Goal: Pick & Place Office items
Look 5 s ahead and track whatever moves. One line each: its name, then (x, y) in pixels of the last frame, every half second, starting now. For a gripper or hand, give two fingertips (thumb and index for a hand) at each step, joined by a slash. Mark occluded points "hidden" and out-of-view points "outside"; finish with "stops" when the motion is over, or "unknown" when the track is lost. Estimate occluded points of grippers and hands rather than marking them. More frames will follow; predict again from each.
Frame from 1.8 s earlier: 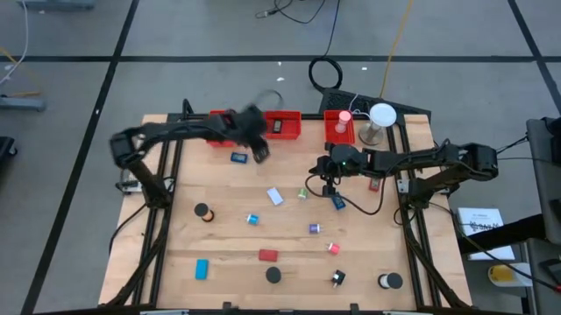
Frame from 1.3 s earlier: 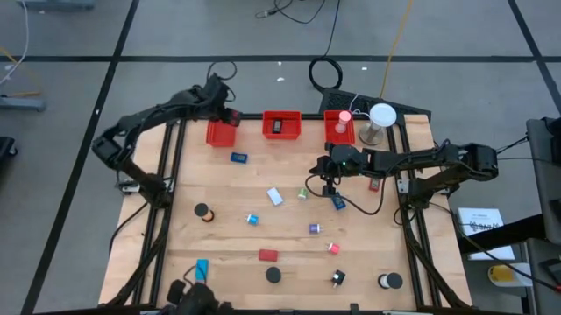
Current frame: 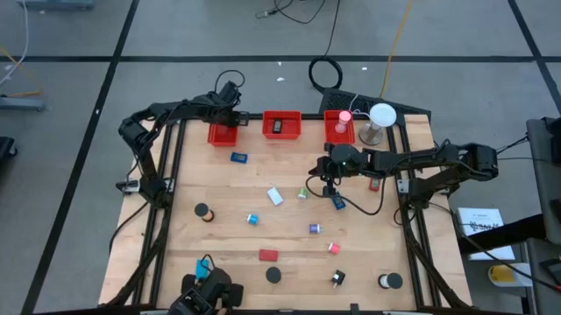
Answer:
white eraser: (275, 196) (275, 196) (275, 196) (275, 196) (275, 196) (275, 196) (275, 196) (275, 196) (279, 185) (281, 175) (281, 173)
robot's left gripper: (227, 120)/(237, 121) (225, 117)/(233, 118) (241, 118)/(241, 118) (248, 142)/(249, 142) (254, 158)/(254, 158) (266, 179)/(266, 183) (279, 185)/(278, 199) (277, 187)/(272, 202) (273, 184)/(273, 191) (279, 167)/(277, 177) (270, 162)/(271, 172)
robot's right gripper: (308, 173)/(308, 173) (308, 173)/(308, 173) (308, 173)/(308, 173) (300, 170)/(300, 169) (290, 171)/(290, 171) (290, 172)/(290, 171) (292, 174)/(292, 173) (293, 175)/(293, 174) (293, 175)/(293, 174) (293, 175)/(293, 175) (294, 172)/(295, 169)

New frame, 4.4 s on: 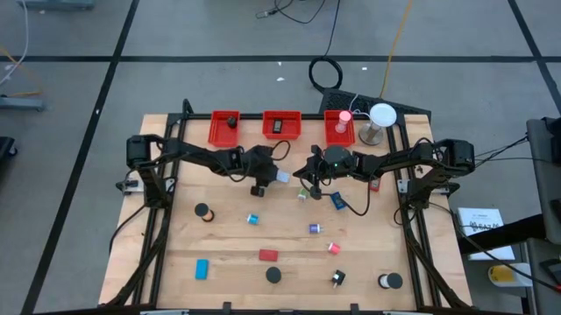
white eraser: (281, 176) (281, 174) (280, 172) (280, 170) (280, 169) (280, 169) (281, 154) (282, 135) hidden hidden hidden
robot's left gripper: (279, 169)/(277, 178) (274, 162)/(274, 174) (270, 166)/(270, 166) (252, 159)/(253, 159) (240, 155)/(240, 155) stops
robot's right gripper: (293, 175)/(293, 174) (294, 171)/(294, 170) (288, 167)/(291, 159) (279, 170)/(284, 158) (279, 175)/(284, 163) (281, 174)/(284, 166) (283, 174)/(286, 168) (285, 136)/(290, 132) (284, 119)/(290, 118) (284, 125)/(290, 124) (282, 128)/(289, 128)

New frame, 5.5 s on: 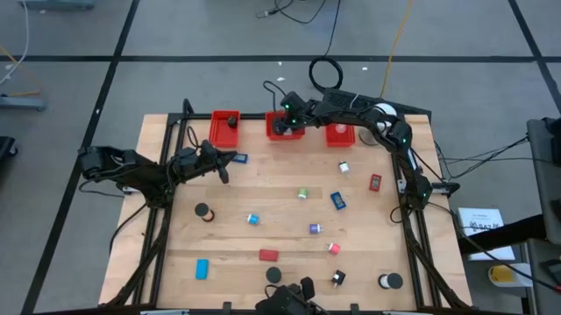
robot's left gripper: (237, 153)/(238, 153) (239, 156)/(239, 156) (241, 160)/(241, 160) (241, 160)/(241, 160) (241, 162)/(242, 162) (241, 161)/(241, 162) (255, 169)/(255, 169) (263, 175)/(264, 175) (261, 180)/(261, 180) (264, 184)/(264, 185) (257, 199)/(259, 207)
robot's right gripper: (277, 126)/(286, 124) (287, 122)/(289, 121) (282, 125)/(282, 125) (285, 127)/(285, 127) (284, 127)/(284, 127) (286, 127)/(286, 127) (303, 150)/(303, 150) (309, 150)/(309, 150) stops

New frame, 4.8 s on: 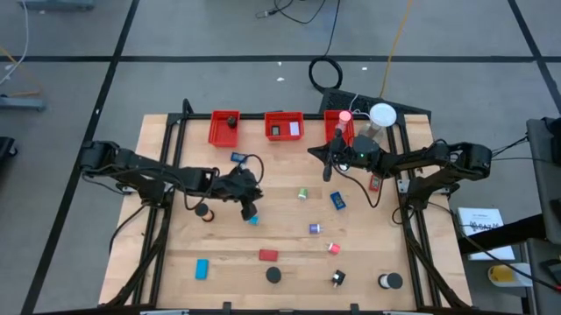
blue thread spool: (252, 219) (252, 219) hidden hidden hidden (224, 190) (225, 192) (229, 190) (229, 189) hidden hidden
robot's left gripper: (262, 194)/(263, 198) (257, 205)/(258, 218) (254, 212)/(254, 225) (253, 214)/(253, 220) (231, 193)/(234, 199) (223, 189)/(224, 195) (226, 190)/(227, 196) (228, 185)/(230, 195) (239, 173)/(242, 186) (228, 179)/(229, 181) (227, 179)/(231, 190)

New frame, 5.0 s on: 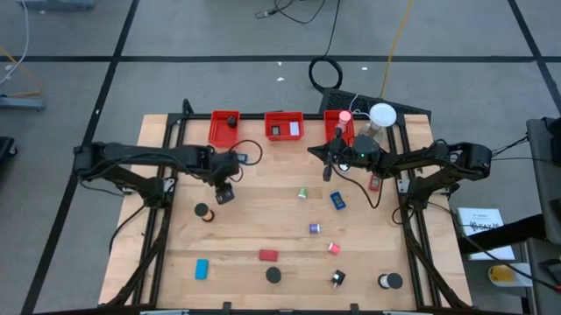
hand on the left: outside outside outside outside (193, 303)/(183, 284) (196, 298)/(187, 276) (198, 297)/(194, 275) (199, 296)/(192, 272) (200, 296)/(189, 271) (200, 297)/(193, 280) outside
robot's left gripper: (227, 179)/(231, 190) (226, 180)/(229, 194) (226, 185)/(228, 192) (224, 146)/(225, 153) (221, 121)/(221, 128) (223, 120)/(222, 126) (223, 115)/(223, 125) (222, 112)/(222, 124) (221, 115)/(222, 127) (219, 111)/(221, 122) (229, 117)/(232, 124)

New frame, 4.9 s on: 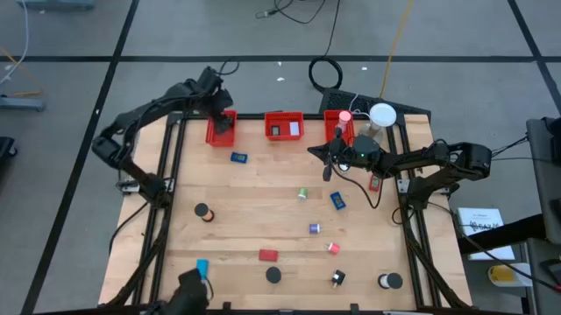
robot's left gripper: (225, 113)/(229, 121) (235, 144)/(235, 144) (239, 150)/(239, 150) (241, 157)/(241, 158) (257, 161)/(257, 161) (269, 163)/(269, 164) (267, 163)/(267, 163) (266, 163)/(267, 163) (266, 162)/(266, 163) (266, 162)/(266, 162) (257, 154)/(257, 154)
robot's right gripper: (308, 149)/(308, 149) (308, 149)/(308, 149) (307, 148)/(307, 148) (307, 148)/(307, 148) (307, 148)/(307, 148) (310, 157)/(310, 157) (325, 177)/(326, 176) (338, 201)/(346, 195) (333, 207)/(343, 201) (335, 204)/(341, 200) (305, 174)/(310, 169)

